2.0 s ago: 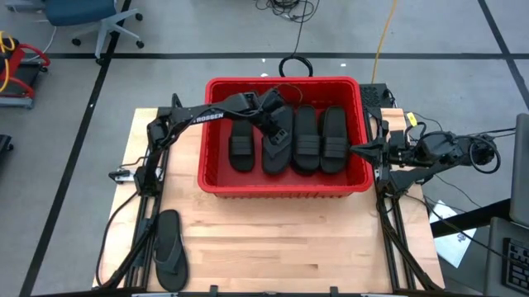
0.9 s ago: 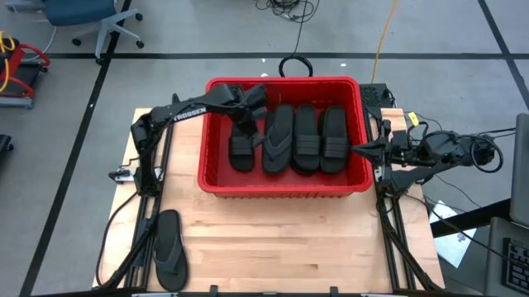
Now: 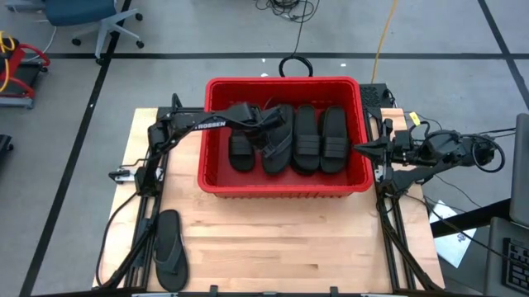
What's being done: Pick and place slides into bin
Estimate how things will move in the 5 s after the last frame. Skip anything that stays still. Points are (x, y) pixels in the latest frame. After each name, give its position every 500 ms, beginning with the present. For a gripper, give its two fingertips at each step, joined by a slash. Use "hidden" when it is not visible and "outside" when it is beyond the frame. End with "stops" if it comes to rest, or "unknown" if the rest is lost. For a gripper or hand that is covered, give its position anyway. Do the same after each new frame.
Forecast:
robot's left gripper: (259, 144)/(259, 144) (262, 158)/(262, 158) (260, 157)/(260, 157) (258, 137)/(258, 137) (240, 141)/(240, 141) (204, 202)/(204, 202) (183, 235)/(185, 237) (169, 242)/(181, 253) (164, 253)/(178, 260) (172, 248)/(182, 258) (173, 261)/(183, 269)
robot's right gripper: (353, 148)/(353, 148) (353, 148)/(353, 148) (353, 148)/(353, 148) (354, 149)/(354, 149) (359, 153)/(359, 153) (360, 156)/(360, 156) (362, 148)/(362, 148) stops

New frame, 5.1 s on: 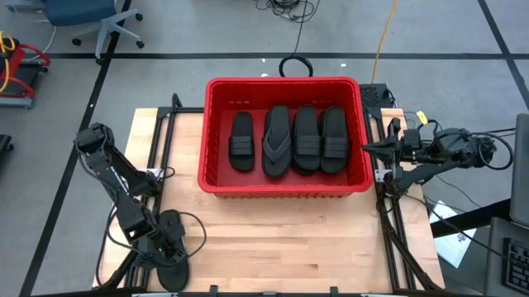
black flip-flop with grey strap: (172, 251) (174, 251) (193, 250) (211, 250) (225, 209) (239, 169) (249, 137) (243, 140) stops
robot's left gripper: (173, 260)/(183, 267) (175, 261)/(179, 265) (183, 271)/(183, 271) (204, 265)/(204, 265) (213, 169)/(213, 169) (236, 130)/(236, 130) (249, 139)/(249, 139) (245, 144)/(245, 144) (248, 146)/(248, 146) (243, 147)/(244, 148) (240, 145)/(244, 151)

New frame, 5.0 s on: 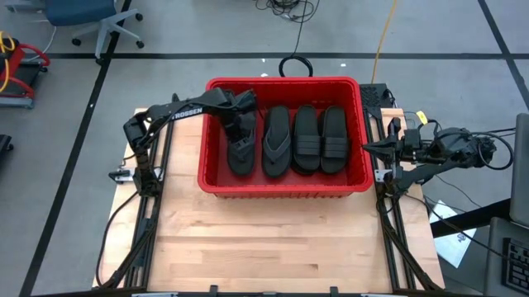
robot's left gripper: (240, 145)/(244, 151) (236, 134)/(239, 141) (238, 158)/(238, 158) (234, 169)/(234, 169) (205, 156)/(205, 156) (189, 147)/(189, 147) (194, 151)/(194, 151) (193, 156)/(193, 156) (201, 174)/(201, 174) stops
robot's right gripper: (362, 147)/(362, 147) (362, 148)/(362, 148) (351, 162)/(351, 162) (355, 162)/(355, 162) (358, 160)/(358, 160) (363, 159)/(363, 159) stops

